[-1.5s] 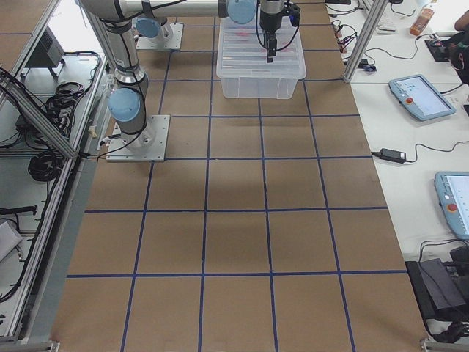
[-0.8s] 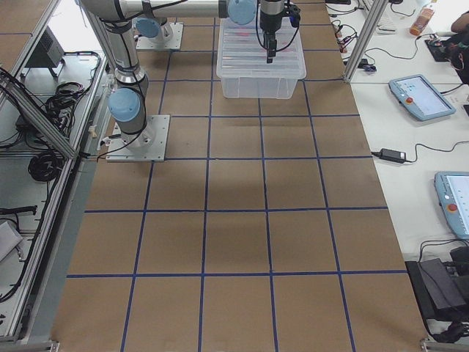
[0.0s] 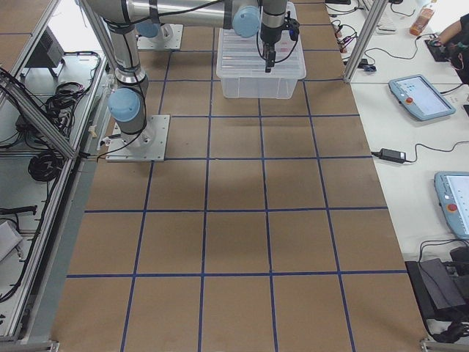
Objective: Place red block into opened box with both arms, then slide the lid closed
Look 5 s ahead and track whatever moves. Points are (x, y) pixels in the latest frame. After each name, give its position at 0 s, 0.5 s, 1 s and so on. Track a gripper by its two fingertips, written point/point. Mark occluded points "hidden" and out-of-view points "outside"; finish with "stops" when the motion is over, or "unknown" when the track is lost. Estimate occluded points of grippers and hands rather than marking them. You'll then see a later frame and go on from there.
clear plastic box lid: (261, 39) (261, 39) (261, 40) (262, 45) (263, 52) (262, 58) (262, 64) stops
black robot gripper: (266, 71)/(270, 71) (267, 80)/(271, 80) (268, 89)/(272, 89) (270, 99)/(274, 99) (271, 108)/(275, 108) (270, 114)/(274, 114) (270, 119)/(274, 119) (273, 110)/(277, 110) (270, 84)/(274, 84) (263, 64)/(267, 64) (261, 62)/(265, 62)

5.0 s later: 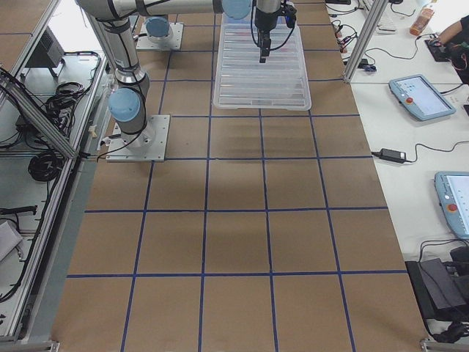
black robot gripper: (261, 62)/(265, 62) (261, 62)/(265, 62) (261, 61)/(265, 61) (261, 60)/(265, 60) (261, 60)/(265, 60) (261, 64)/(264, 64) (260, 80)/(263, 80) (259, 95)/(262, 96) (256, 112)/(260, 113) (250, 128)/(254, 129) (251, 125)/(255, 126)

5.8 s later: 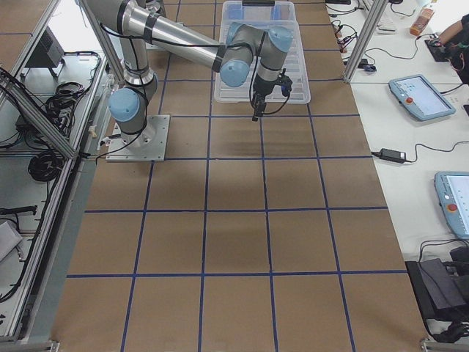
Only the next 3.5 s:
clear plastic box lid: (262, 60) (262, 52) (262, 45) (261, 40) stops
black robot gripper: (254, 120)/(257, 120) (255, 109)/(259, 110) (257, 99)/(261, 99) (258, 94)/(261, 94) (258, 84)/(261, 84) (257, 70)/(261, 70) (257, 59)/(260, 59) (259, 56)/(262, 56)

